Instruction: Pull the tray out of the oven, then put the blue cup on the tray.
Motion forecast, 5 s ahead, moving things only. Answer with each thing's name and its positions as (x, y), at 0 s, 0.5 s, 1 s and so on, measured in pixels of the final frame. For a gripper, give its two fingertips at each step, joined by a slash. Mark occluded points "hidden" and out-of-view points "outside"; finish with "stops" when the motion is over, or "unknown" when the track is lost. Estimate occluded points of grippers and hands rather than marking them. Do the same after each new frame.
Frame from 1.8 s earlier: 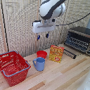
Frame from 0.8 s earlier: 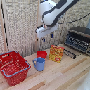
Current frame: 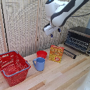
dark metal oven tray: (81, 40) (81, 40) (81, 40) (81, 40) (81, 40) (81, 40) (81, 40) (81, 40) (81, 40) (79, 41) (78, 41)
gripper: (59, 32)/(53, 36) (64, 31)/(58, 36) (70, 32)/(64, 37) (69, 35)/(64, 40) (72, 36)/(67, 41) (76, 38)/(71, 43) (79, 40)/(74, 45) (80, 41)/(76, 45) (78, 42)/(78, 42) (75, 43)/(75, 43) (74, 43)/(74, 44)

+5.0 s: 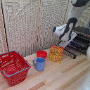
dark metal oven tray: (78, 41) (78, 41) (77, 42) stops
gripper: (74, 43)/(74, 44) (74, 43)/(74, 43) (71, 45)/(71, 45) (72, 43)/(70, 45) (73, 38)/(68, 42) (70, 36)/(64, 40) (63, 37)/(56, 39) (56, 37)/(49, 38) (55, 28)/(48, 30) (49, 26)/(41, 27) (44, 26)/(35, 28)

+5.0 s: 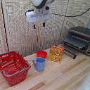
blue cup: (40, 64) (40, 64) (40, 64) (40, 64) (40, 64) (40, 64) (40, 64) (41, 64) (42, 65) (44, 65) (41, 62)
gripper: (44, 26)/(35, 28) (47, 28)/(38, 31) (50, 34)/(42, 37) (52, 42)/(44, 45) (53, 49)/(45, 52) (53, 53)/(45, 56) (53, 58)/(46, 60) (54, 59)/(46, 61) (52, 61)/(47, 62) (49, 62)/(49, 62) (46, 59)/(45, 60)

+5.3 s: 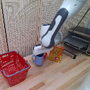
blue cup: (39, 59) (37, 50) (37, 37) (40, 28) (42, 26) (49, 21) (57, 19) (63, 19) (68, 22) (72, 27) (73, 34)
gripper: (44, 56)/(43, 56) (42, 47)/(41, 47) (42, 35)/(41, 35) (45, 27)/(44, 27) (48, 25)/(47, 25) (55, 20)/(54, 20) (64, 17)/(63, 17) (68, 19)/(68, 19) (73, 22)/(73, 22) (78, 27)/(77, 27) (78, 35)/(78, 35)

